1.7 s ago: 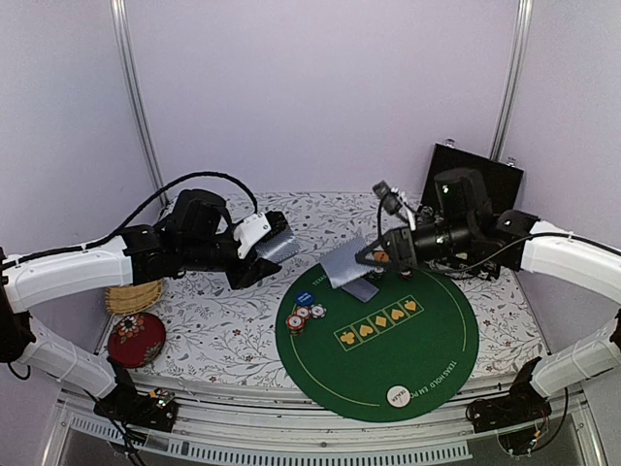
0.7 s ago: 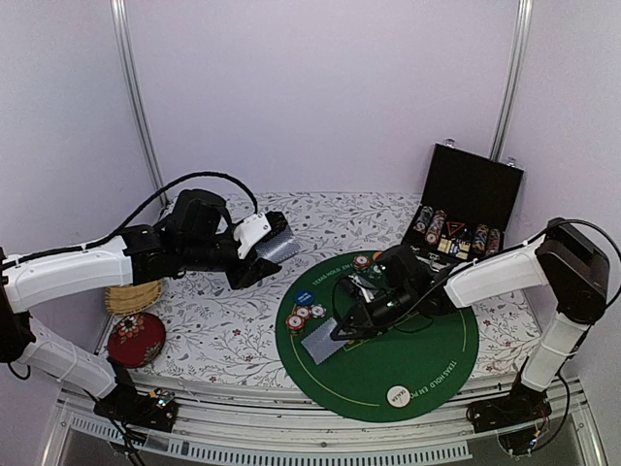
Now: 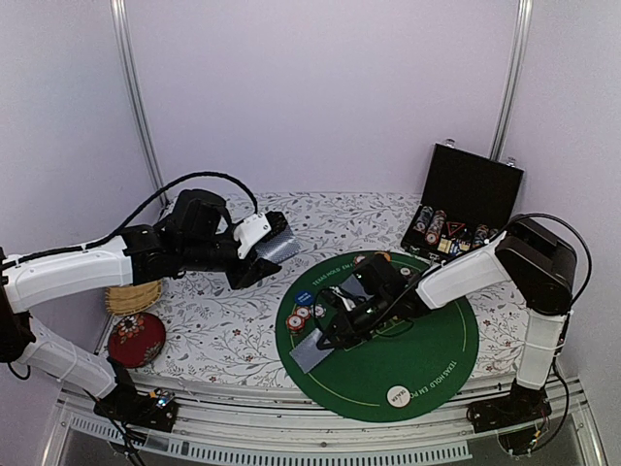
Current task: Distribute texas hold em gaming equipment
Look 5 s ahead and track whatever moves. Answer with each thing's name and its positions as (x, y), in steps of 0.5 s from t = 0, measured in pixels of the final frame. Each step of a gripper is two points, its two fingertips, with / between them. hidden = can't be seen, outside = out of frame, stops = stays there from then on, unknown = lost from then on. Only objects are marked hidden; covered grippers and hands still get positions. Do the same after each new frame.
blue-backed playing card: (278, 244) (278, 244) (278, 244) (278, 244) (278, 244) (278, 244) (278, 244) (280, 241) (291, 232) (330, 218) (380, 233)
robot's right gripper: (319, 347)/(319, 347) (315, 347)/(327, 348) (315, 326)/(332, 323) (323, 315)/(341, 312) (332, 304)/(350, 302) (321, 241)/(337, 239) (277, 234)/(294, 229) (281, 241)/(293, 237) (297, 231)/(299, 230) (319, 210)/(319, 210) (387, 254)/(387, 255)

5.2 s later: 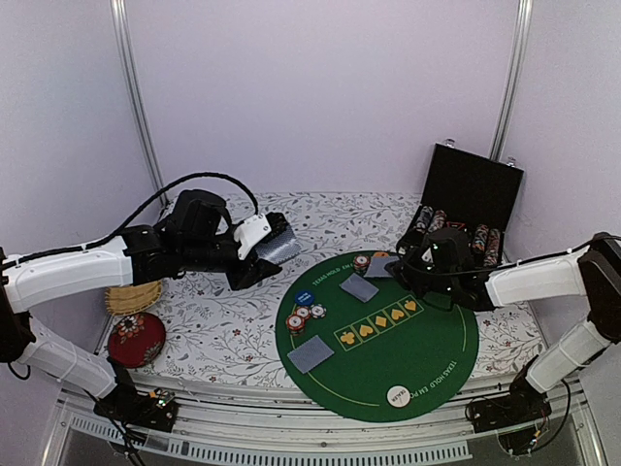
blue-backed playing card: (383, 267) (366, 273) (359, 278) (357, 282) stops
blue-backed playing card: (278, 244) (278, 244) (278, 244) (278, 244) (278, 244) (278, 244) (278, 244) (278, 244) (300, 223) (324, 200) (331, 309)
robot's right gripper: (387, 267)/(387, 267) (371, 273)/(371, 274) (364, 278)/(364, 279) (362, 273)/(365, 288) (360, 254)/(369, 288) (349, 223)/(368, 250) (287, 243)/(304, 235) (282, 241)/(297, 233) (298, 230)/(299, 229) (323, 200)/(324, 200) (346, 308)/(347, 308)

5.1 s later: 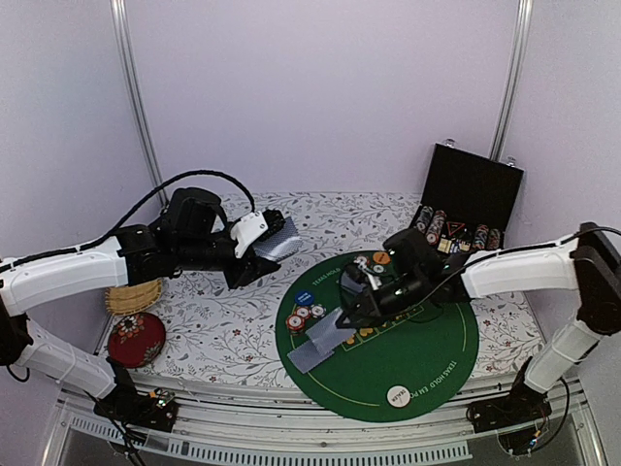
blue-backed playing card: (331, 331) (308, 349) (311, 359) stops
clubs playing card: (278, 239) (278, 239) (278, 239) (278, 239) (278, 239) (287, 234) hidden hidden hidden (350, 329) (348, 334)
robot's right gripper: (338, 324)/(339, 324) (315, 344)/(315, 344) (318, 343)/(330, 345) (317, 244)/(336, 239) (286, 235)/(296, 229) (299, 230)/(299, 229) (341, 189)/(341, 188) (372, 271)/(372, 271) (353, 308)/(353, 308) (359, 340)/(359, 339) (355, 348)/(354, 347)

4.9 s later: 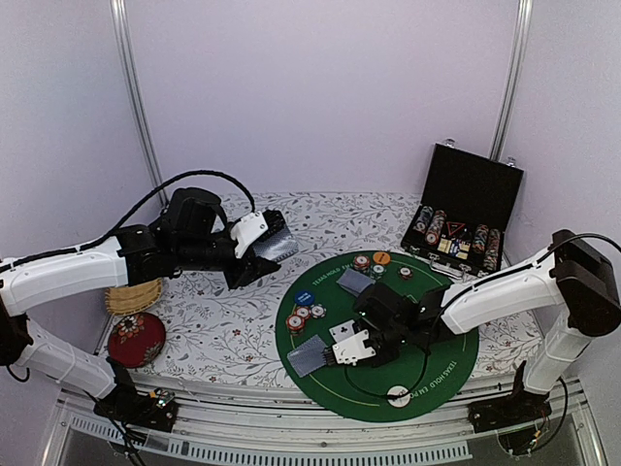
diamonds playing card: (276, 243) (276, 243) (276, 243) (276, 243) (276, 243) (276, 241) (285, 237) (337, 212) hidden hidden (376, 321)
robot's right gripper: (355, 347)/(355, 347) (357, 351)/(355, 346) (355, 341)/(351, 295) (316, 212)/(329, 190) (280, 243)/(293, 224) (282, 238)/(289, 229) (295, 232)/(296, 231) (338, 205)/(338, 205) (390, 287)/(390, 286) (381, 296)/(381, 296) (383, 325)/(382, 325)

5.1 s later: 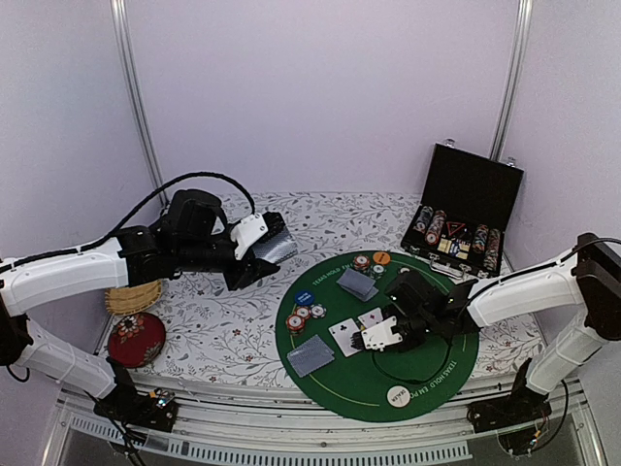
blue-backed playing card: (275, 245) (275, 245) (275, 245) (275, 245) (275, 245) (275, 245) (275, 245) (275, 244) (279, 240) (286, 231) (287, 229)
robot's right gripper: (383, 329)/(383, 328) (379, 330)/(379, 330) (377, 333)/(377, 333) (378, 338)/(376, 332) (386, 353)/(379, 336) (341, 217)/(363, 182) (287, 232)/(304, 216) (272, 246)/(285, 231) (287, 232)/(294, 224) (298, 230)/(299, 229) (294, 229)/(295, 227)

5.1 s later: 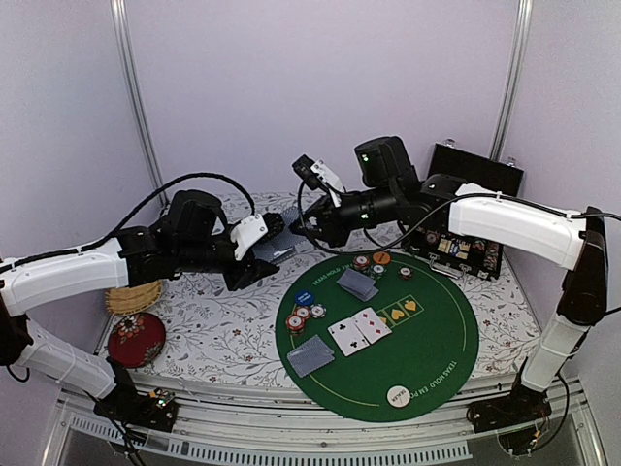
blue-backed playing card: (287, 229) (280, 236) (279, 239) (284, 236) stops
robot's right gripper: (291, 229)/(292, 228) (284, 241)/(288, 236) (294, 237)/(296, 235) (301, 233)/(302, 232) (302, 235)/(304, 232) (305, 234)/(305, 233) (308, 242)/(308, 241) (310, 236)/(310, 235) (305, 244)/(310, 237) (303, 243)/(304, 242) (313, 229)/(314, 229)

